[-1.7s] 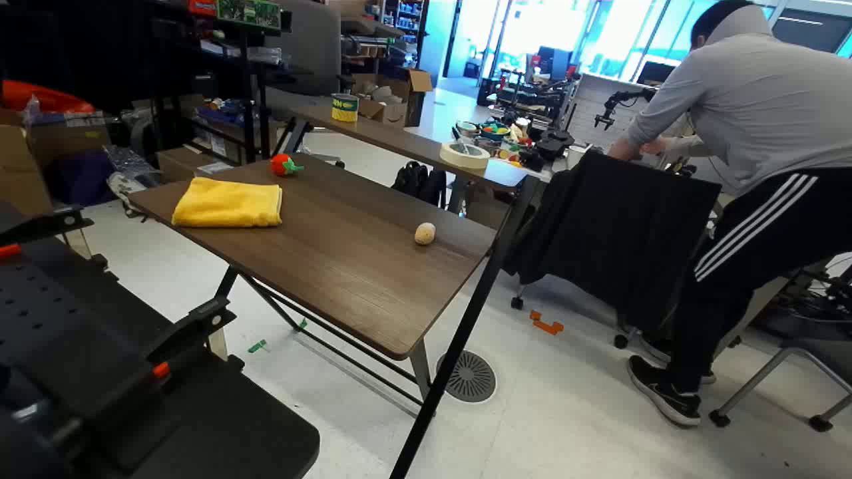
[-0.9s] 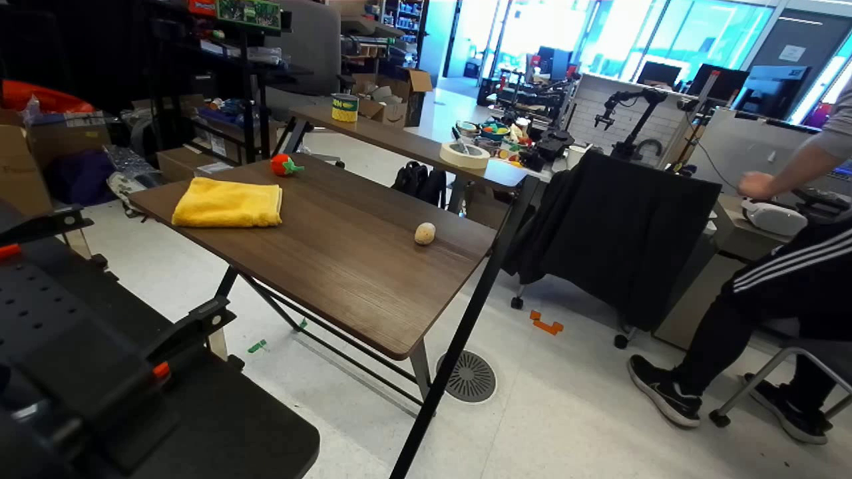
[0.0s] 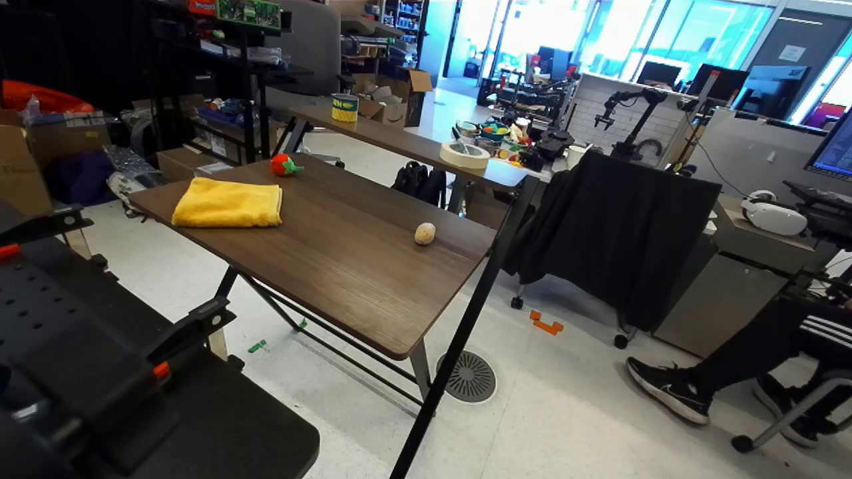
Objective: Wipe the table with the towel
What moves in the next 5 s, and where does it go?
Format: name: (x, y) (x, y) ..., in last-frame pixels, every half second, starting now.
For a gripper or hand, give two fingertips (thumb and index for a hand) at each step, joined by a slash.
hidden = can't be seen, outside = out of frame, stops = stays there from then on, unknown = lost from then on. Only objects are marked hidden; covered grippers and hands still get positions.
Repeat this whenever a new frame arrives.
yellow towel: (229, 204) (229, 204) (229, 204) (229, 204) (229, 204) (229, 204) (229, 204) (230, 204) (237, 203) (273, 210) (352, 245)
small beige ball: (425, 234) (425, 234) (425, 234) (425, 234) (425, 234) (425, 234) (425, 234) (425, 234) (425, 234) (425, 234) (447, 239)
human hand on the left: outside outside outside (837, 309)/(832, 315) (822, 297)/(817, 303) (808, 286)/(803, 290) (812, 287)/(806, 290) (813, 287)/(807, 290) (814, 287)/(808, 290) (822, 290)/(815, 293) (828, 291)/(822, 294)
gripper: outside (277, 38)/outside (267, 117)/(213, 89) (284, 116)/(236, 88) (289, 170)/(260, 147) (296, 183)/(271, 161) (262, 176)/(239, 156) (262, 196)/(247, 178) (277, 221)/(263, 205) (293, 225)/(278, 209) (397, 265)/(385, 245)

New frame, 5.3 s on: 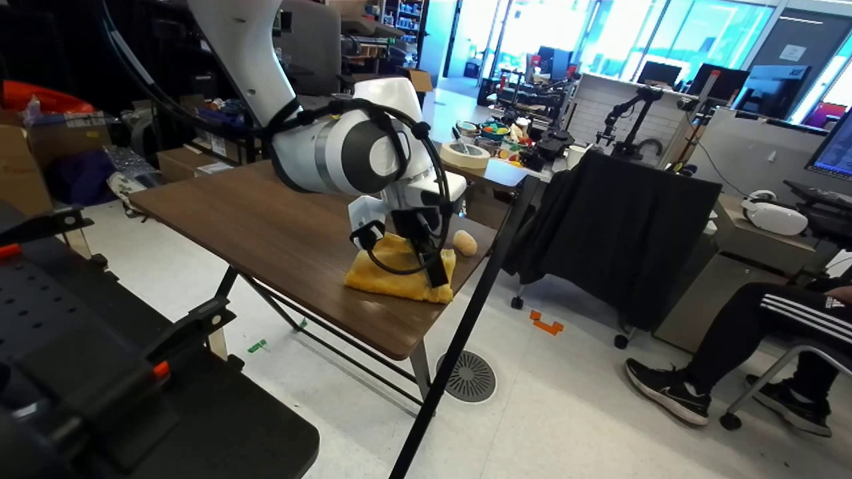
yellow towel: (402, 270) (312, 238) (298, 233) (377, 268) (365, 257) (330, 234) (288, 211) (341, 218) (351, 218) stops
human hand on the left: (831, 291)/(825, 294) (832, 291)/(827, 294) (831, 293)/(824, 295) (830, 293)/(823, 295) (820, 287)/(813, 291) (808, 281)/(801, 286) (792, 276)/(785, 281) (792, 278)/(785, 282) (790, 277)/(783, 282) (787, 276)/(780, 281) (801, 268)/(795, 273)
gripper: (437, 294)/(424, 269) (350, 263)/(338, 237) (333, 256)/(324, 228) (427, 305)/(414, 273) (405, 281)/(392, 251) (370, 263)/(356, 236) (315, 232)/(301, 210) (366, 232)/(354, 209) (379, 229)/(367, 204) (428, 175)/(413, 149) (469, 225)/(456, 198)

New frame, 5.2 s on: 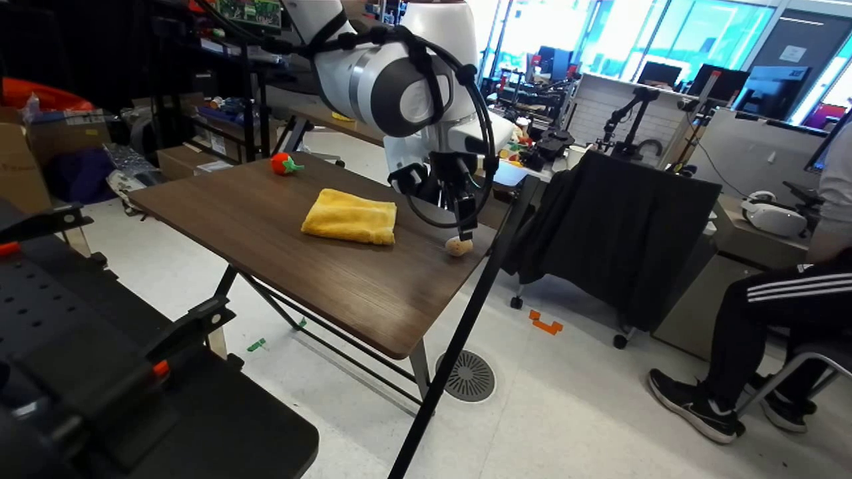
human hand on the left: (807, 265)/(801, 270) (809, 244)/(806, 254) (808, 243)/(806, 254) (807, 244)/(805, 255) (805, 245)/(804, 255) (804, 245)/(803, 255) (803, 245)/(801, 255) outside outside outside outside
gripper: (465, 238)/(452, 210) (464, 237)/(449, 210) (455, 230)/(433, 201) (446, 228)/(424, 200) (458, 231)/(432, 207) (444, 236)/(417, 215) (451, 242)/(424, 221) (477, 244)/(449, 222) (473, 246)/(446, 224) (462, 260)/(443, 239) (454, 249)/(451, 245)

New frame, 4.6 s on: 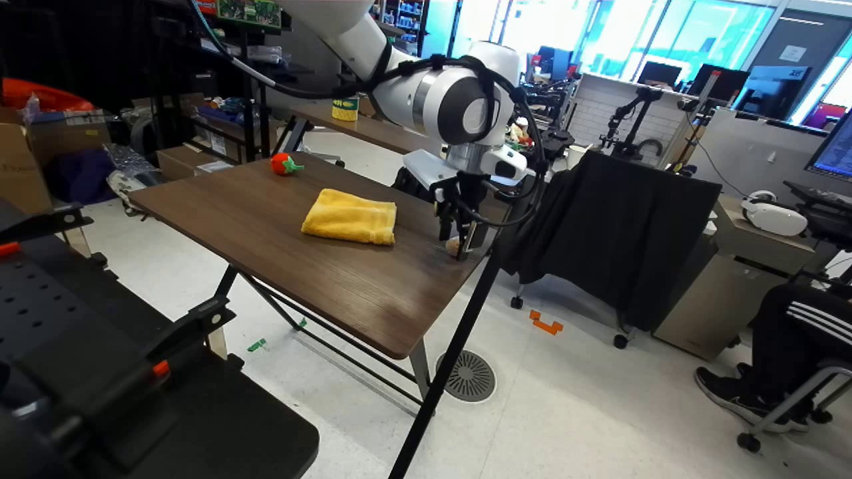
yellow towel: (350, 217) (350, 217) (350, 218) (343, 217) (315, 211) (302, 219) stops
small beige ball: (458, 246) (454, 244) (407, 220) (355, 200) (312, 198) (299, 202) (296, 208) (293, 208) (292, 208) (292, 204) (291, 192)
human hand on the left: outside outside outside (820, 272)/(811, 279) (732, 217)/(732, 227) (621, 165)/(621, 174) (557, 126)/(555, 135) (508, 101)/(508, 110) (473, 84)/(474, 92) outside outside
human hand on the right: outside outside outside outside outside outside outside outside (582, 141)/(587, 148) (606, 149)/(610, 157) (665, 202)/(673, 211)
gripper: (460, 260)/(444, 242) (450, 247)/(450, 246) (427, 214)/(427, 214) (349, 207)/(349, 207) (310, 200)/(310, 200) (298, 211)/(291, 209) (321, 212)/(298, 205) (320, 212)/(295, 205) (317, 213)/(272, 201) (299, 215)/(273, 209) (297, 197)/(294, 196)

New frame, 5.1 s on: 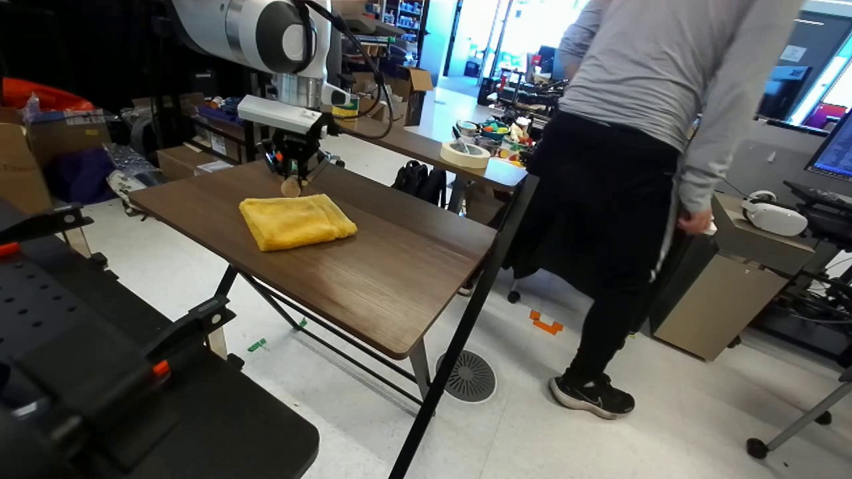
yellow towel: (297, 222) (297, 222) (297, 222) (297, 222) (297, 222) (297, 222) (304, 222) (335, 235) (341, 242) (337, 242) (321, 236)
small beige ball: (290, 188) (234, 177) (202, 192) (209, 192) (215, 193) stops
human hand on the left: outside (652, 164)/(654, 174) (679, 165)/(675, 176) (757, 235)/(756, 246) (835, 305)/(836, 315) outside outside outside (827, 301)/(817, 309) stops
human hand on the right: (679, 222)/(688, 233) (796, 269)/(807, 275) outside outside outside outside outside outside outside outside outside
gripper: (295, 193)/(294, 193) (237, 181)/(236, 181) (206, 196)/(206, 196) (222, 196)/(202, 195) (274, 158)/(227, 156) (305, 214)/(256, 208) (314, 237)/(268, 229) (338, 249)/(295, 235) (341, 256)/(299, 240) (345, 271)/(305, 252) (303, 238)/(270, 221)

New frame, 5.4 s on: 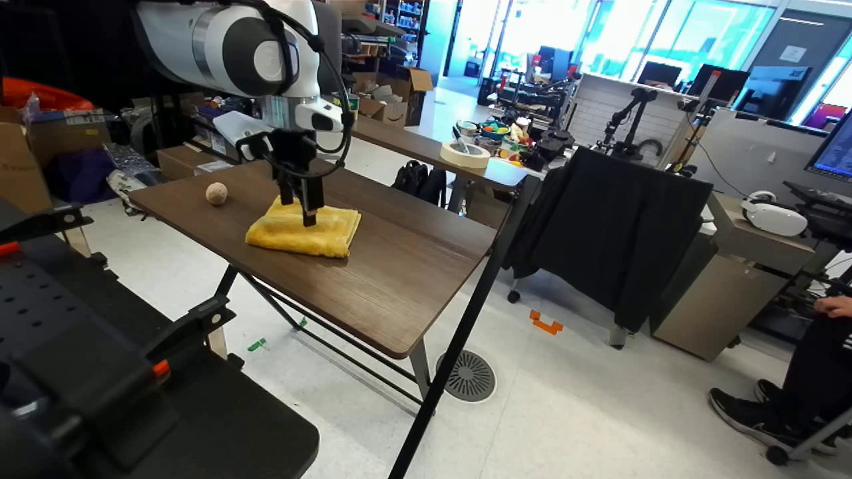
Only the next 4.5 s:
yellow towel: (304, 228) (304, 228) (304, 228) (304, 228) (304, 228) (312, 230) (348, 240) (362, 243) (327, 236) (371, 273)
gripper: (310, 223)/(289, 204) (320, 202)/(306, 183) (317, 211)/(304, 191) (319, 232)/(305, 211) (320, 234)/(306, 214) (330, 267)/(319, 244) (358, 276)/(351, 250) (375, 287)/(373, 259) (330, 270)/(323, 243) (370, 312)/(368, 282)

